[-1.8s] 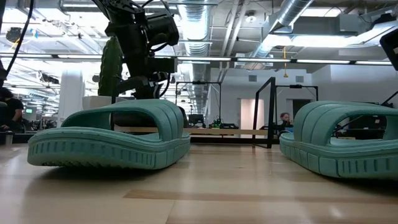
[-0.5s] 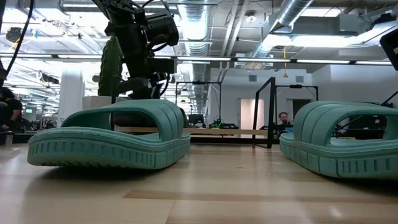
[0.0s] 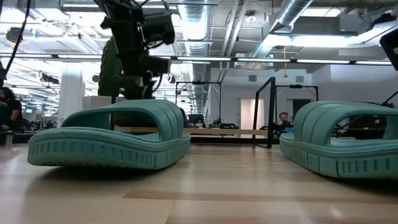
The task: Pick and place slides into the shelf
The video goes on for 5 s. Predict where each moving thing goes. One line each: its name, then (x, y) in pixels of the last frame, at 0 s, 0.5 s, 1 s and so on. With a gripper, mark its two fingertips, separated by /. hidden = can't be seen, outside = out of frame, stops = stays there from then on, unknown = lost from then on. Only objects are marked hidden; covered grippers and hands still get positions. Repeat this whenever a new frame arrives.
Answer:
teal slide sandal: (111, 135) (111, 135) (111, 135) (111, 135) (111, 135) (111, 135) (111, 135) (111, 135) (111, 136) (127, 109) (165, 66)
robot's left gripper: (151, 110)/(145, 115) (156, 48)/(155, 45) (144, 6)/outside (141, 15)/outside (164, 36)/(171, 4) (131, 72)/(133, 37) (151, 49)/(145, 26) (146, 91)/(137, 78) (143, 117)/(132, 106) (130, 96)/(130, 95) (171, 19)/(171, 19)

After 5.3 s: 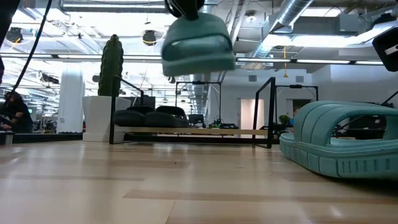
teal slide sandal: (198, 45) (201, 64) (202, 71) (206, 73) (205, 75) (201, 101) (200, 111) (199, 111) (198, 111) (199, 117) (199, 117)
robot's left gripper: (195, 22)/(195, 22) (202, 44)/(202, 44) (201, 54)/(201, 54) (203, 58)/(203, 58) (202, 61)/(202, 61) (201, 89)/(201, 89) (198, 97)/(198, 97) (197, 98)/(197, 98) (197, 99)/(196, 99) (198, 100)/(196, 99) (191, 96)/(189, 95)

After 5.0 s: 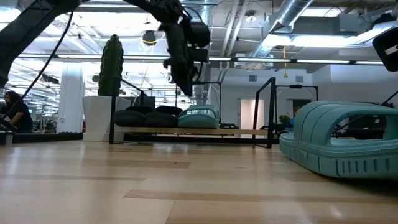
teal slide sandal: (347, 141) (347, 141) (347, 141) (347, 141) (347, 141) (347, 141) (347, 141) (347, 141) (347, 141) (347, 141) (351, 108)
robot's left gripper: (191, 96)/(189, 95) (187, 31)/(184, 20) outside outside outside outside outside outside outside outside (127, 1)/outside
robot's right gripper: outside outside outside outside outside outside outside outside (368, 19)/(349, 48) (379, 102)/(359, 120) outside/(394, 119)

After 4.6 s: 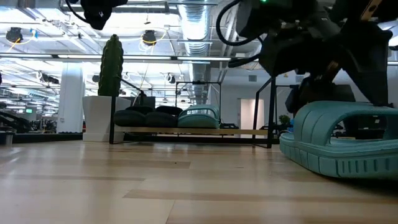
teal slide sandal: (347, 141) (352, 99) (356, 58) (305, 49) (239, 48) (237, 76) (240, 83) (243, 85) (250, 93) (248, 99) (246, 100)
robot's right gripper: (382, 110)/(361, 128) outside outside (316, 5)/(316, 5) (256, 37)/(256, 37) (250, 66)/(250, 66) (252, 71)/(252, 72) (253, 71)/(253, 71) (263, 82)/(263, 82) (258, 87)/(258, 87) (257, 87)/(257, 87)

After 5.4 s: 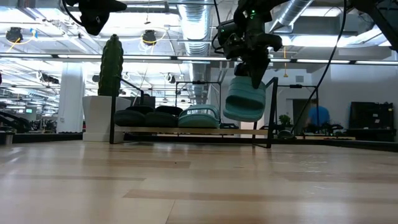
teal slide sandal: (246, 100) (247, 109) (242, 110) (240, 110) (240, 110) (240, 114) stops
robot's left gripper: (127, 6)/outside (127, 5)/outside (126, 6)/outside (125, 8)/outside (125, 9)/outside (124, 13)/(120, 0) (124, 11)/outside outside outside outside outside
robot's right gripper: (257, 88)/(257, 88) (261, 106)/(261, 106) (251, 99)/(250, 100) (250, 98)/(249, 99) (250, 98)/(249, 99) (249, 97)/(247, 99) (241, 93)/(239, 94) outside outside outside outside

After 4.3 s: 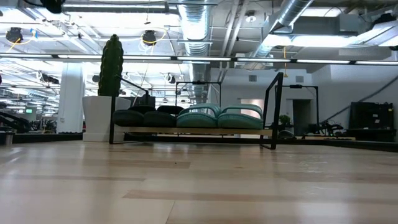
robot's left gripper: outside outside outside (85, 13)/outside (87, 37)/(79, 27) (86, 44)/(79, 34) stops

